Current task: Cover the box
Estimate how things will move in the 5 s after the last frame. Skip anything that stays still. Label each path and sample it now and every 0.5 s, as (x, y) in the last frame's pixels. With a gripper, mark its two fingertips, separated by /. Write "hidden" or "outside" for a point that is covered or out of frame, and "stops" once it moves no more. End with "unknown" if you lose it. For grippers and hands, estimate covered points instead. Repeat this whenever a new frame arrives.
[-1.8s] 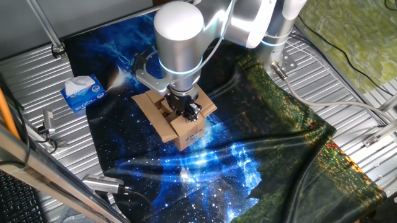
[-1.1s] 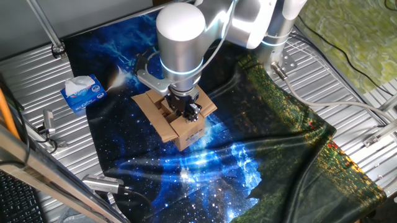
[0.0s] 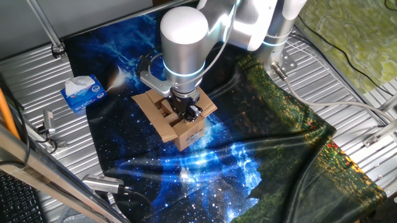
gripper: (186, 121)/(181, 118) (186, 121)/(182, 118) (188, 120)/(183, 117) (190, 122)/(186, 119) (191, 123)/(186, 119) (186, 116)/(182, 113) (188, 108)/(184, 105) (197, 99)/(192, 96) (205, 102)/(201, 99) stops

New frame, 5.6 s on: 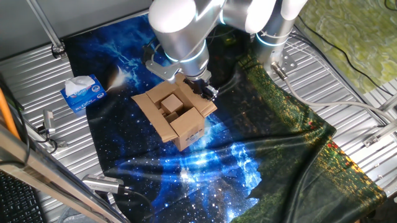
gripper: (208, 99)/(204, 96) (209, 99)/(204, 96) (213, 101)/(209, 98) (213, 99)/(209, 97) (213, 99)/(209, 97) (213, 99)/(209, 97) (216, 97)/(216, 97) (217, 97)/(217, 97) (213, 98)/(213, 98) stops

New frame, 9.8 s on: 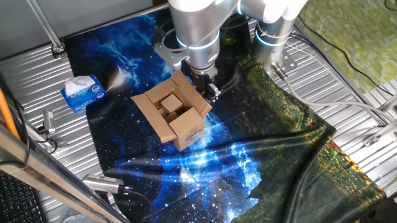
gripper: (209, 101)/(205, 97) (209, 101)/(205, 97) (203, 93)/(199, 90) (198, 94)/(194, 91) (196, 95)/(192, 92) (193, 96)/(189, 93) (190, 97)/(186, 94) (188, 99)/(184, 96) (186, 101)/(182, 98) (184, 103)/(180, 100) (182, 105)/(178, 102)

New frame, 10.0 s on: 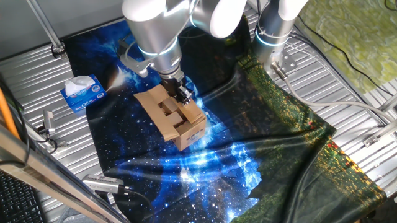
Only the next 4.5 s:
gripper: (184, 104)/(180, 102) (182, 103)/(178, 101) (180, 103)/(176, 101) (170, 112)/(166, 109) (165, 121)/(160, 118) (165, 121)/(160, 117) (163, 120)/(161, 118) (162, 119)/(162, 119) (163, 118)/(163, 118) (154, 124)/(154, 124)

